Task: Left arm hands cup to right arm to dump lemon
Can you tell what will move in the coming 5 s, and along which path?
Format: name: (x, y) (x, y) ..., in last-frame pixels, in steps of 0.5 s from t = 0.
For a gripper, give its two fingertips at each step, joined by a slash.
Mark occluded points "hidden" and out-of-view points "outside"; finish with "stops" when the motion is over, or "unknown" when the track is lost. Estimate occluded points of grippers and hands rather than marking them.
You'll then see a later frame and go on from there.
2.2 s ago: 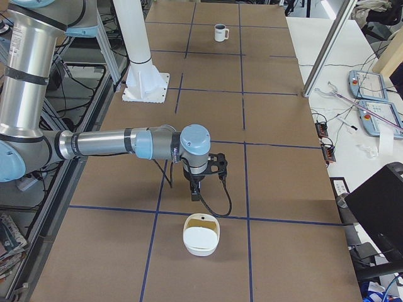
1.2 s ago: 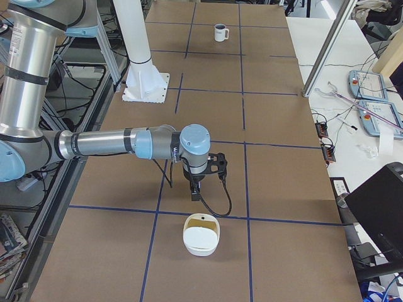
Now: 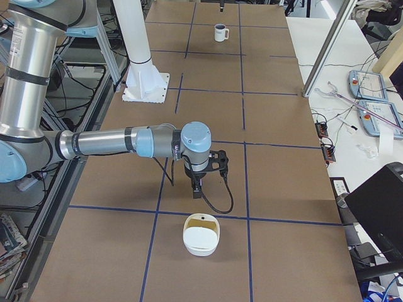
white mug: (221, 33) (221, 33) (222, 33) (223, 33) (227, 35) (236, 39) (239, 48) (239, 56) (235, 60) (232, 65) (229, 68)
robot's left gripper: (222, 7)/(221, 12) (220, 20)/(219, 24) (220, 23)/(219, 28) (220, 27)/(220, 29) (225, 28)/(225, 28) (235, 32)/(235, 32) (236, 43)/(236, 43) (238, 50)/(239, 50) (235, 55)/(235, 56) (230, 58)/(231, 58) (226, 61)/(226, 61)
robot's right gripper: (195, 173)/(197, 194) (197, 171)/(200, 192) (197, 172)/(201, 192) (199, 169)/(204, 189) (211, 151)/(217, 168) (226, 119)/(232, 134) (231, 93)/(239, 105) (223, 74)/(231, 84) (219, 70)/(226, 78) stops

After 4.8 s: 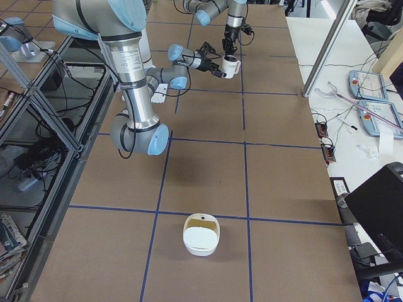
white mug: (230, 67) (227, 69) (224, 69) (222, 69) (220, 69) (219, 71) (220, 89) (221, 110) (222, 131) (217, 184) (218, 188)
yellow-green lemon: hidden hidden hidden hidden hidden hidden hidden hidden (219, 135) (213, 184) hidden
robot's left gripper: (228, 60)/(228, 60) (224, 62)/(224, 62) (221, 62)/(221, 62) (218, 62)/(219, 62) (218, 61)/(218, 62) (217, 50)/(223, 55) (218, 46)/(224, 51) stops
robot's right gripper: (219, 68)/(226, 76) (219, 68)/(226, 76) (219, 68)/(226, 76) (219, 68)/(225, 76) (218, 68)/(224, 75) (218, 70)/(224, 77) (216, 85)/(222, 92) (220, 102)/(224, 112) (223, 126)/(223, 142) (218, 176)/(216, 195) (222, 180)/(215, 197)

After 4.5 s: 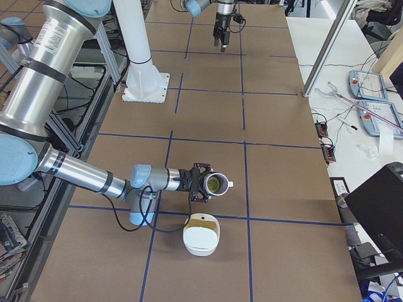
white mug: (217, 184) (218, 188) (219, 192) (217, 198) (215, 199) (218, 196) (220, 192) (232, 178) (249, 158) (266, 139) (263, 119)
robot's right gripper: (219, 173)/(217, 193) (221, 181)/(215, 198) (231, 182)/(222, 190) (224, 195)/(216, 195) (218, 201)/(210, 195) (213, 202)/(206, 194) (217, 195)/(210, 188) (246, 176)/(236, 176) (264, 158)/(253, 165) (274, 129)/(266, 143) (265, 111)/(265, 128)

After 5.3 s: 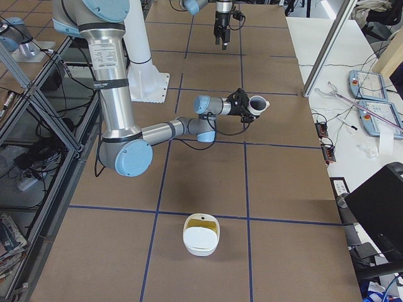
white mug: (258, 106) (244, 92) (235, 82) (231, 78) (229, 77) (227, 75) (227, 74) (228, 74) (228, 75) (229, 69) (230, 59)
robot's left gripper: (219, 45)/(225, 49) (222, 46)/(229, 50) (225, 52)/(232, 58) (223, 58)/(229, 65) (223, 60)/(229, 66) (224, 62)/(228, 67) (224, 64)/(228, 68) (225, 65)/(226, 67) (225, 66)/(225, 66) (226, 64)/(226, 64) (234, 52)/(234, 52)
robot's right gripper: (255, 103)/(259, 117) (242, 93)/(247, 103) (233, 80)/(238, 88) (232, 76)/(236, 83) (228, 75)/(232, 83) (227, 75)/(231, 82) (227, 73)/(231, 81) (228, 74)/(232, 81) (228, 75)/(232, 82) (224, 80)/(228, 87) (223, 84)/(228, 91)

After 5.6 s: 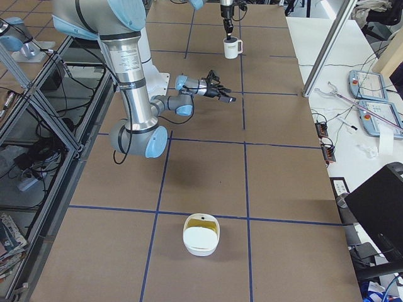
white mug: (232, 48) (228, 40) (225, 33) (223, 30) stops
robot's left gripper: (230, 39)/(230, 39) (228, 31)/(228, 31) (223, 24)/(223, 24) (221, 21)/(221, 21) (219, 22)/(219, 22) (218, 23)/(218, 23) (221, 24)/(221, 24) (222, 21)/(222, 24) (227, 10)/(227, 15) (229, 0)/(228, 6) outside
robot's right gripper: (231, 92)/(236, 100) (242, 104)/(248, 112) (253, 114)/(259, 124) (257, 123)/(264, 137) (258, 128)/(264, 145) (257, 129)/(261, 148) (253, 136)/(257, 156) (248, 143)/(253, 162) (242, 151)/(246, 171) (228, 173)/(233, 193) (213, 175)/(214, 196)

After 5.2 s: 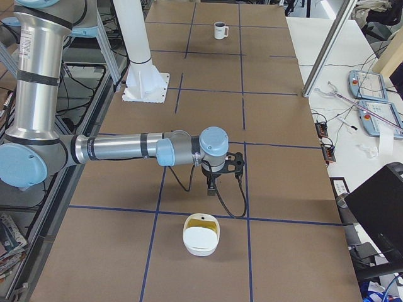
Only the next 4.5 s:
robot's right gripper: (212, 170)/(211, 191) (198, 177)/(198, 199) (197, 180)/(196, 202) (203, 178)/(203, 200) (205, 178)/(206, 199) stops

